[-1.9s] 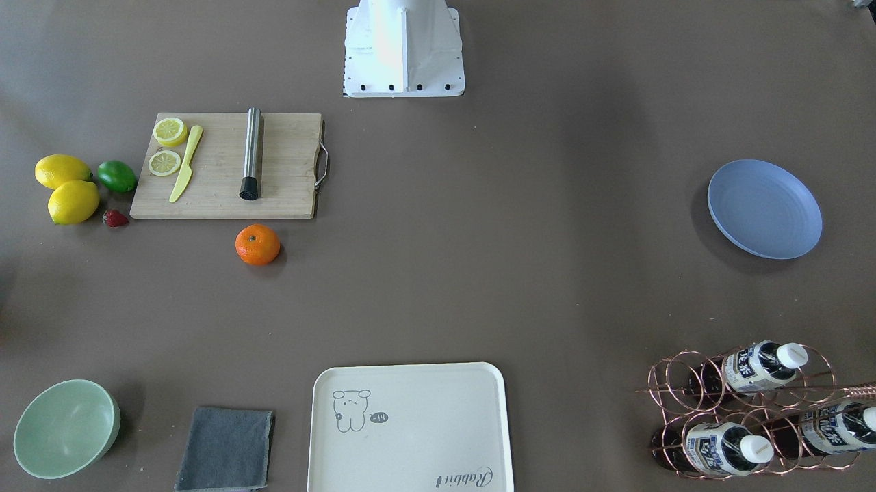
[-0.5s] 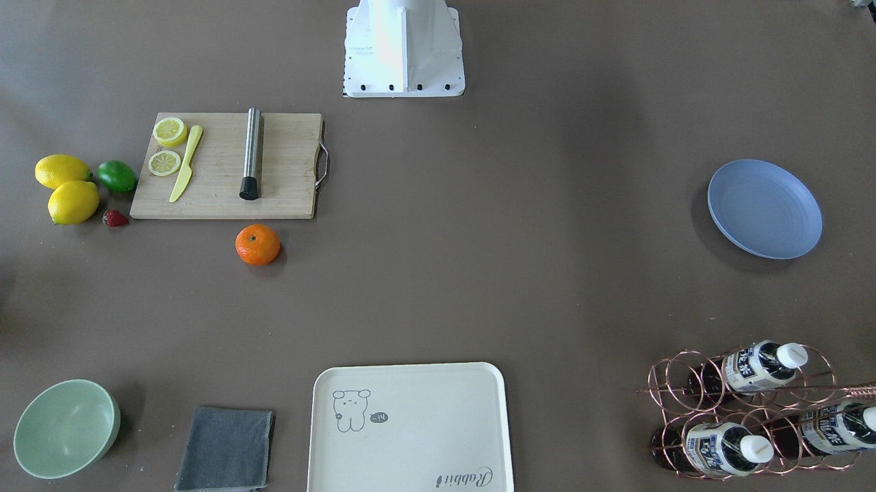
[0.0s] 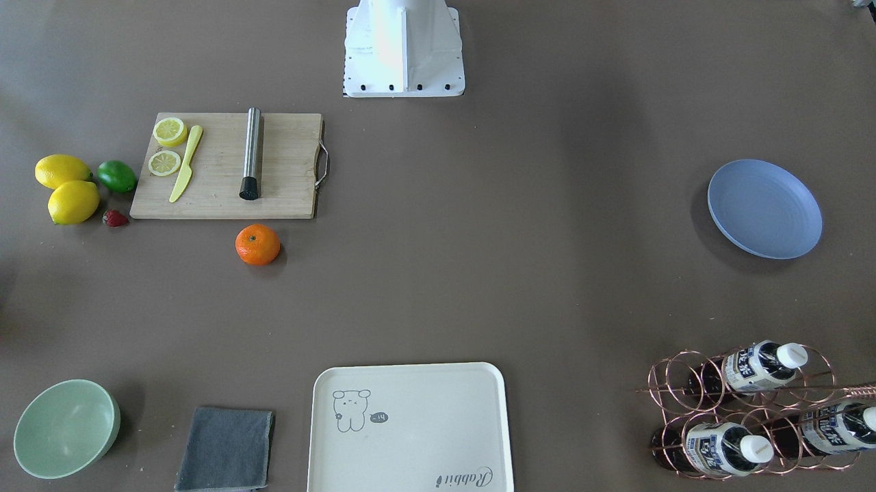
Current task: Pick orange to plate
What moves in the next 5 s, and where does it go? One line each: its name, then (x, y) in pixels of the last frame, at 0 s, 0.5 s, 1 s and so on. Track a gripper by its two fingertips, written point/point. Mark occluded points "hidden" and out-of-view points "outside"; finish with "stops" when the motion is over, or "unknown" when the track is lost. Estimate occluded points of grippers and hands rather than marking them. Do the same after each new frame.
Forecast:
blue plate: (765, 209) (765, 209) (765, 209) (765, 209) (765, 209) (765, 210) (765, 215) (764, 221) (724, 222) (606, 217) (488, 212)
robot's left gripper: outside outside outside outside/(874, 147) (870, 209)/(826, 204) (843, 230)/(804, 225) (832, 230)/(806, 226) (820, 229)/(815, 229) (803, 233)/(800, 233) (713, 210)/(711, 210) (547, 202)/(545, 202)
robot's right gripper: outside outside outside outside outside outside outside outside outside outside (87, 198)/(35, 211)

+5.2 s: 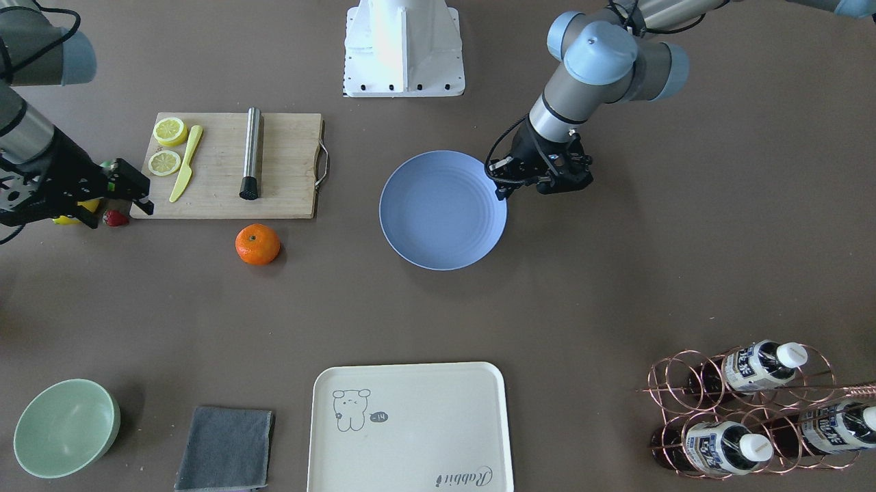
blue plate: (442, 210) (424, 212) (405, 213) (397, 213) stops
orange: (257, 245) (257, 245) (257, 245) (259, 245) (269, 242) (316, 223) (362, 205) (377, 204) (391, 203) (401, 202) (401, 202)
robot's left gripper: (505, 198)/(503, 198) (461, 197)/(459, 197) (452, 201)/(446, 202) (463, 200)/(434, 202) (464, 199)/(434, 202) (472, 197)/(442, 199) (561, 216)/(529, 216) (589, 221)/(555, 220) (590, 222)/(556, 221) (605, 222)/(570, 221) (743, 217)/(701, 215)
robot's right gripper: (149, 208)/(99, 220) (256, 218)/(208, 228) (278, 234)/(230, 241) (283, 239)/(236, 244) (282, 241)/(244, 245) (315, 232)/(274, 237) (383, 202)/(344, 206) (416, 203)/(379, 206) (423, 200)/(383, 204) (398, 201)/(350, 205) (215, 223)/(158, 233)

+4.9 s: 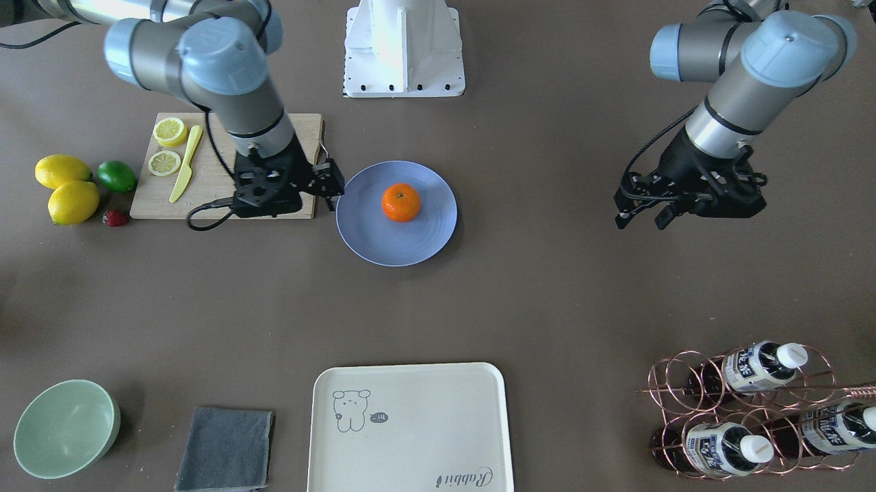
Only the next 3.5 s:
robot's left gripper: (718, 221)/(677, 219) outside/(844, 192) outside outside outside outside outside outside
robot's right gripper: (249, 219)/(194, 227) outside outside outside outside stops

